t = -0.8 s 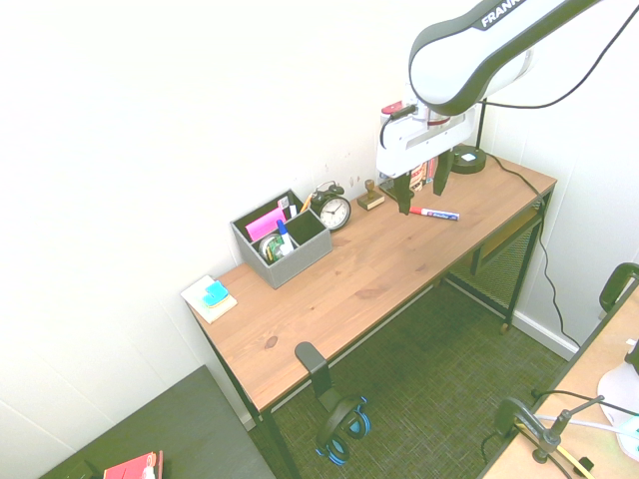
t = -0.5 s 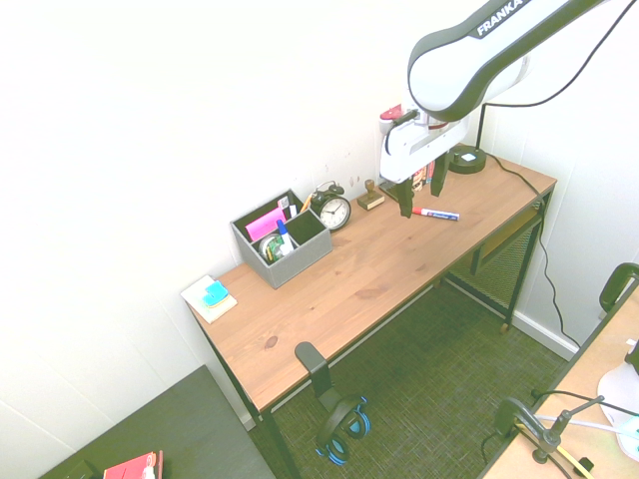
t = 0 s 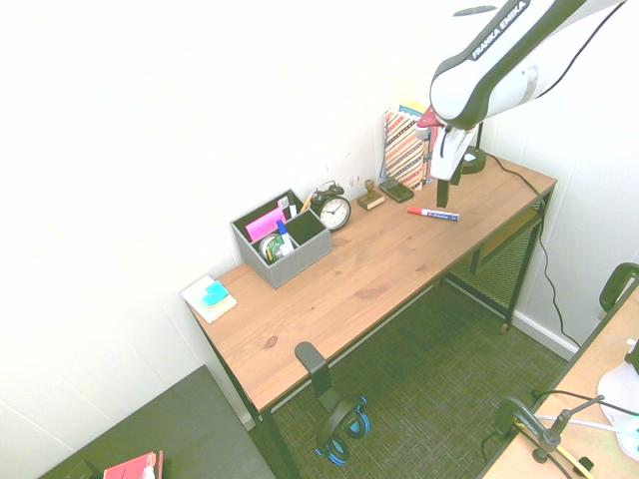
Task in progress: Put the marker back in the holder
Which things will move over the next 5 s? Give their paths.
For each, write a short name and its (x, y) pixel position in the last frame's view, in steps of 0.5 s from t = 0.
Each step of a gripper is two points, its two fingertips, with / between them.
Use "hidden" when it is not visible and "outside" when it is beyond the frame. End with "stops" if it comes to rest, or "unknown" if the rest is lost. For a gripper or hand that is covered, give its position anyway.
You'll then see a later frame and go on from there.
red-capped marker: (433, 214) (433, 214) (433, 214) (433, 214) (428, 218) (423, 223) (413, 227) (366, 228) (319, 230) (310, 231) (309, 232)
robot gripper: (441, 207)/(454, 185) (439, 213)/(451, 193) (437, 219)/(447, 202) (435, 226)/(443, 211) (430, 228)/(438, 215) (425, 230)/(433, 220) (415, 232)/(423, 224) (365, 232)/(374, 227) (315, 232)/(325, 231) (305, 230)/(315, 232) (306, 229)/(321, 231)

